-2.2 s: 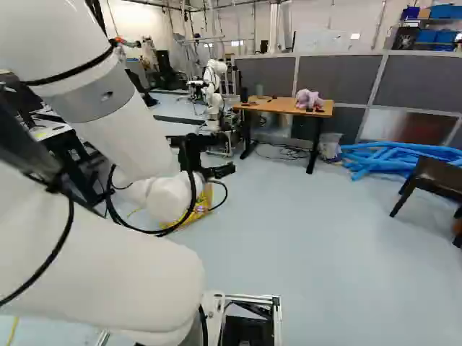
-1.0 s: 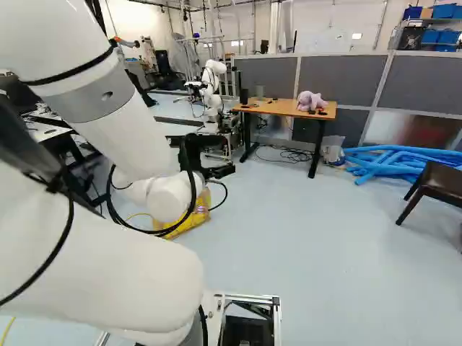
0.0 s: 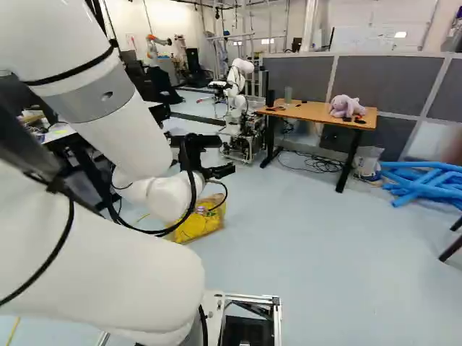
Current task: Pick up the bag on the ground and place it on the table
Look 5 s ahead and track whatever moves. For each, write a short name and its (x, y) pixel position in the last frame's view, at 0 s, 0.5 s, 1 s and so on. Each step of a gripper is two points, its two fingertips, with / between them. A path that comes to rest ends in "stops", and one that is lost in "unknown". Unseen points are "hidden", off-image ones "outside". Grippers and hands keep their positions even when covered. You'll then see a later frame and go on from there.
yellow lemon-print tote bag: (196, 218) (209, 223) (220, 229) (225, 236) stops
black two-finger gripper: (235, 169)/(232, 164) (235, 169)/(232, 164) (235, 169)/(232, 164) (235, 169)/(232, 164) (236, 164)/(234, 159) (237, 158)/(235, 154) (240, 157)/(238, 153) (242, 157)/(240, 153) (243, 161)/(242, 157) (241, 169)/(241, 165) (239, 177)/(240, 174)

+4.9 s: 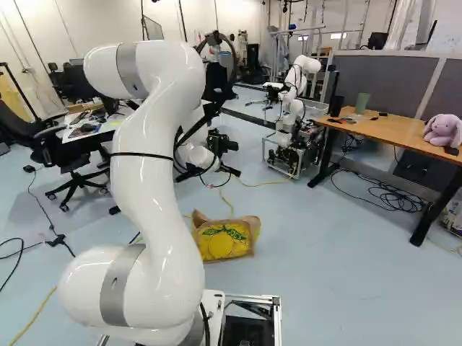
black two-finger gripper: (239, 176)/(240, 172) (237, 185)/(239, 182) (235, 195)/(238, 191) (232, 203)/(235, 199) (229, 211)/(232, 208) (225, 219)/(228, 214) (223, 224)/(225, 219) (226, 228)/(226, 222) (228, 232)/(227, 225) (228, 236)/(228, 228) (229, 238)/(228, 231)

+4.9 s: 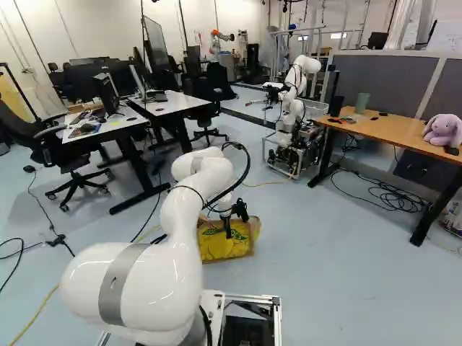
yellow lemon-print tote bag: (225, 237) (225, 236) (224, 235) (224, 232) (223, 229) (222, 227) (221, 225) (219, 223) (218, 222) (217, 220) (216, 218)
black two-finger gripper: (229, 239)/(228, 231) (227, 235)/(227, 231) (225, 231)/(227, 229) (224, 227)/(226, 226) (224, 224)/(226, 222) (224, 221)/(225, 219) (222, 218)/(224, 216) (221, 215)/(222, 213) (220, 212)/(222, 210) (220, 208)/(222, 207) (220, 205)/(222, 203)

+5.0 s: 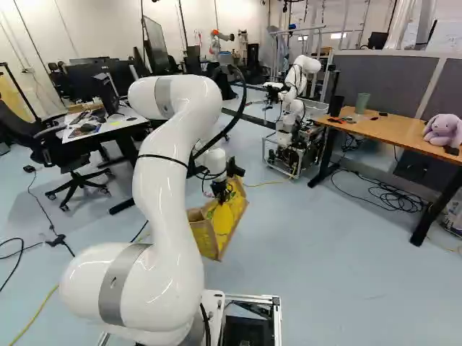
yellow lemon-print tote bag: (216, 218) (215, 216) (214, 213) (212, 209) (211, 205) (211, 202) (210, 200) (209, 198) (206, 195) (204, 191) (201, 186)
black two-finger gripper: (220, 205)/(222, 203) (220, 200)/(222, 199) (219, 197)/(221, 195) (219, 192)/(220, 191) (219, 187)/(220, 186) (219, 183)/(220, 182) (218, 179)/(220, 178) (216, 176)/(218, 175) (215, 172)/(217, 171) (213, 167)/(215, 166) (212, 161)/(214, 160)

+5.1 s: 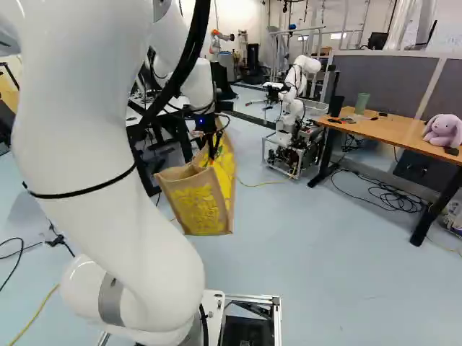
yellow lemon-print tote bag: (201, 185) (199, 177) (199, 170) (197, 164) (195, 155) (193, 148) stops
black two-finger gripper: (212, 159)/(214, 159) (211, 151)/(213, 151) (211, 143)/(213, 143) (211, 136)/(213, 136) (210, 126)/(212, 125) (209, 117)/(212, 116) stops

